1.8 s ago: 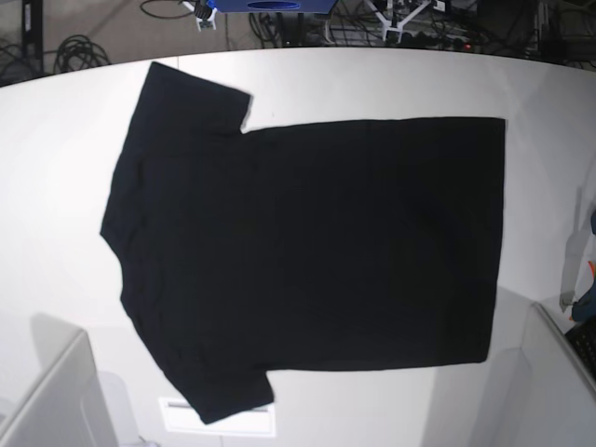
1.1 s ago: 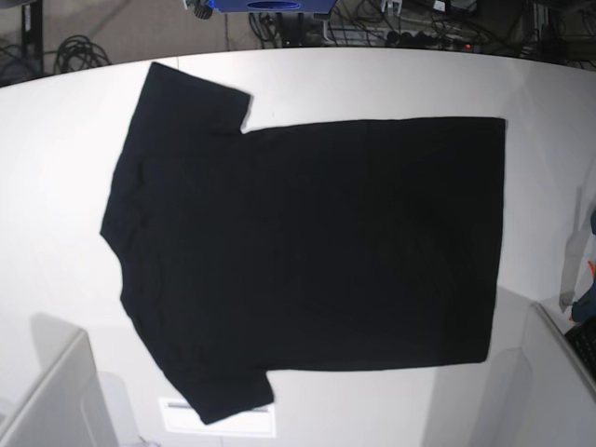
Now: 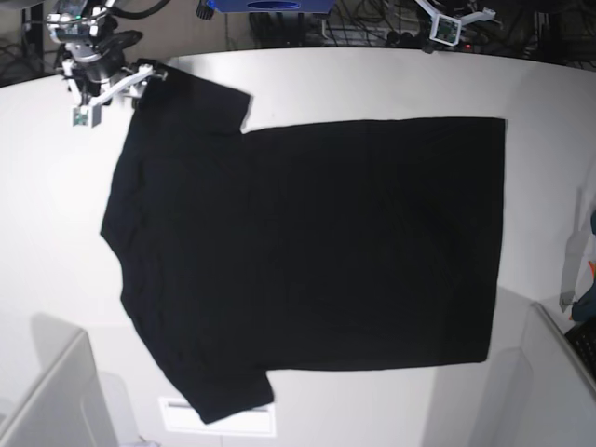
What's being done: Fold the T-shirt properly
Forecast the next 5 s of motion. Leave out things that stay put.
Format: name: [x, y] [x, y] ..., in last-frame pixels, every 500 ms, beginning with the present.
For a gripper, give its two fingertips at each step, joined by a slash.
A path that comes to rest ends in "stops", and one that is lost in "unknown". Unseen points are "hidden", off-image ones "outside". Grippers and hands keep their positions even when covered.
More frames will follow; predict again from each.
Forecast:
black T-shirt: [297, 243] [297, 243] [297, 243] [297, 243] [295, 238] [292, 229] [289, 230] [286, 263] [285, 266] stops
robot's left gripper: [429, 51]/[429, 51] [496, 86]/[466, 90] [517, 91]/[492, 99] [519, 100]/[500, 114] [493, 129]/[481, 137] [479, 113]/[479, 114] [493, 130]/[492, 131] [497, 183]/[496, 183] [488, 211]/[487, 211] [480, 225]/[480, 225] [492, 224]/[474, 237]
robot's right gripper: [137, 112]/[109, 107] [123, 125]/[99, 114] [161, 137]/[137, 131] [153, 128]/[152, 127] [153, 127]/[152, 127] [141, 109]/[140, 109] [126, 145]/[125, 145] [118, 205]/[117, 204] [120, 234]/[119, 233] [132, 248]/[131, 247] [124, 259]/[109, 249]

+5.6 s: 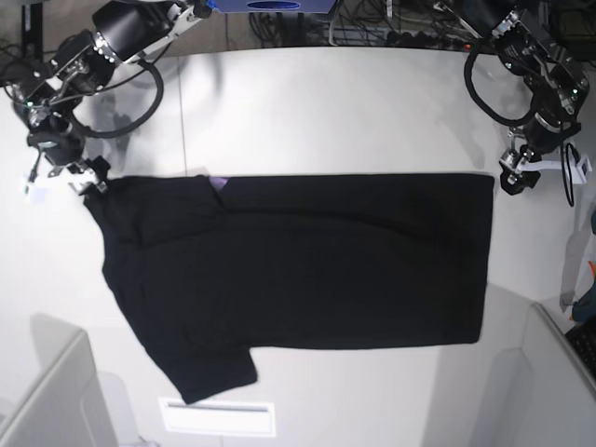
black T-shirt: [285, 268] [285, 268] [285, 266] [284, 252] [285, 210] [286, 174] [287, 167] stops
robot's left gripper: [526, 169]/[511, 191] [496, 182]/[482, 203] [489, 191]/[489, 192] [489, 187]/[488, 188] [498, 137]/[497, 138] [501, 93]/[500, 94] [506, 83]/[502, 86] [567, 93]/[536, 121] [568, 154]/[568, 154] [580, 155]/[568, 163] [550, 208]/[534, 220]
robot's right gripper: [94, 204]/[81, 189] [103, 189]/[95, 171] [99, 209]/[93, 192] [95, 187]/[94, 186] [74, 141]/[74, 140] [83, 103]/[83, 102] [77, 95]/[69, 76] [58, 179]/[42, 161] [132, 308]/[113, 295] [150, 292]/[129, 283] [157, 286]/[149, 283]

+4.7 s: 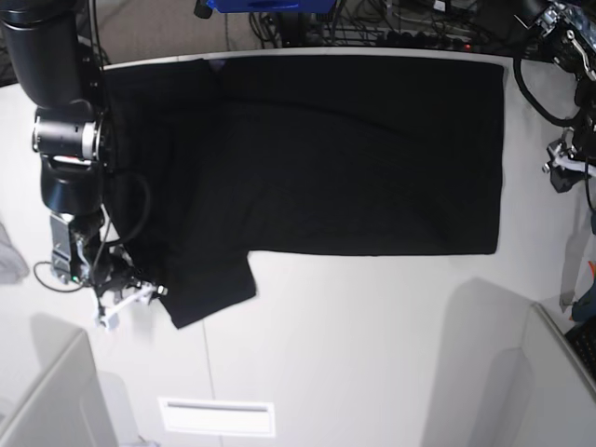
black T-shirt: [287, 167] [287, 167] [287, 167] [287, 167] [287, 166] [288, 162] [291, 146] [292, 132] [293, 120] stops
robot's left gripper: [575, 180]/[557, 189] [540, 238]/[521, 247] [517, 239]/[488, 250] [505, 249]/[476, 259] [489, 255]/[488, 255] [489, 239]/[488, 240] [496, 224]/[495, 225] [515, 178]/[513, 178] [514, 148]/[513, 149] [511, 140]/[510, 140] [530, 135]/[506, 136]
robot's right gripper: [156, 291]/[135, 283] [153, 283]/[153, 282] [154, 283]/[153, 283] [154, 283]/[153, 283] [155, 284]/[154, 283] [145, 288]/[144, 288] [116, 251]/[115, 251] [98, 199]/[97, 199] [98, 154]/[97, 153] [101, 139]/[100, 139] [106, 136]/[95, 131]

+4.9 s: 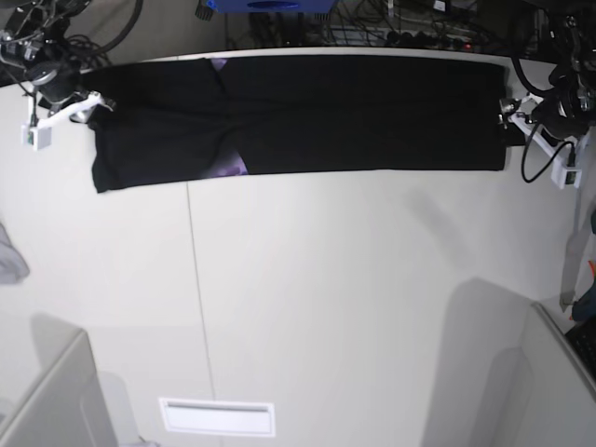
black T-shirt: [293, 118] [293, 119] [286, 141] [278, 163] [278, 163] [278, 163] [285, 164] [316, 169] [278, 170] [267, 170] [266, 170]
robot's left gripper: [539, 140]/[499, 140] [486, 115]/[486, 115] [460, 152]/[460, 152] [477, 170]/[476, 170] [508, 185]/[499, 193] [486, 161]/[462, 176] [465, 163]/[454, 168] [507, 173]/[505, 175] [393, 178]/[390, 179] [338, 179]/[335, 179] [332, 182]/[329, 183]
robot's right gripper: [99, 134]/[83, 127] [122, 140]/[122, 140] [101, 176]/[101, 176] [101, 211]/[101, 211] [93, 250]/[93, 250] [101, 245]/[101, 245] [102, 238]/[102, 238] [107, 237]/[106, 237] stops

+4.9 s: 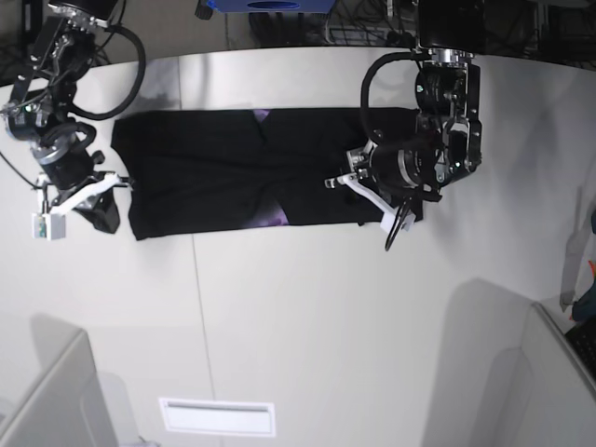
black T-shirt: [266, 170] [264, 170] [264, 170] [264, 170] [264, 170] [264, 170] [264, 170] [263, 171] [260, 172] [265, 175] [284, 177]
robot's left gripper: [332, 180]/[329, 181] [318, 177]/[315, 177] [319, 177]/[316, 177] [312, 173]/[296, 178] [296, 180]/[281, 181] [493, 168]/[493, 168] [479, 145]/[479, 145] [445, 158]/[445, 158] [419, 159]/[419, 159] [384, 169]/[384, 169] [357, 171]/[357, 171]
robot's right gripper: [108, 237]/[108, 237] [108, 237]/[108, 237] [108, 237]/[108, 237] [108, 237]/[108, 237] [123, 226]/[123, 226] [127, 222]/[112, 207] [137, 197]/[118, 184] [162, 189]/[143, 180] [168, 182]/[165, 181] [178, 207]/[175, 207] [258, 205]/[255, 204]

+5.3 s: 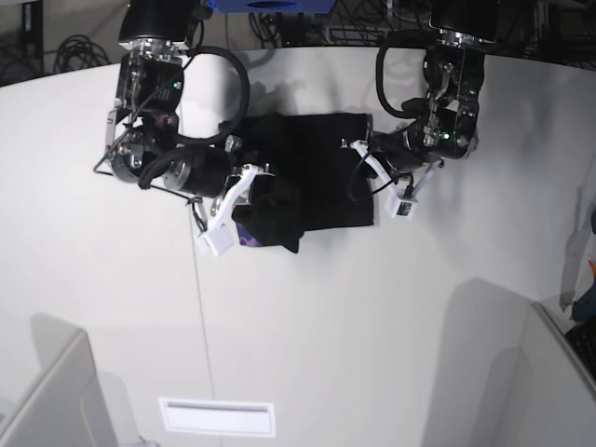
black T-shirt: [299, 176] [300, 174] [299, 174] [299, 174] [300, 174] [303, 173] [305, 174] [307, 174] [307, 174] [308, 170] [310, 163]
robot's left gripper: [360, 173]/[360, 173] [361, 169]/[361, 169] [388, 169]/[388, 169] [404, 143]/[404, 143] [464, 109]/[464, 109] [508, 112]/[508, 112] [512, 113]/[512, 113] [455, 142]/[454, 142] [391, 185]/[350, 179] [341, 174]/[329, 173] [355, 193]/[351, 185]
robot's right gripper: [289, 204]/[285, 204] [308, 198]/[305, 197] [304, 200]/[301, 199] [303, 207]/[300, 206] [321, 208]/[298, 204] [364, 183]/[340, 182] [410, 171]/[383, 177] [237, 231]/[237, 231] [190, 223]/[190, 223] [150, 230]/[150, 230] [123, 223]/[123, 223]

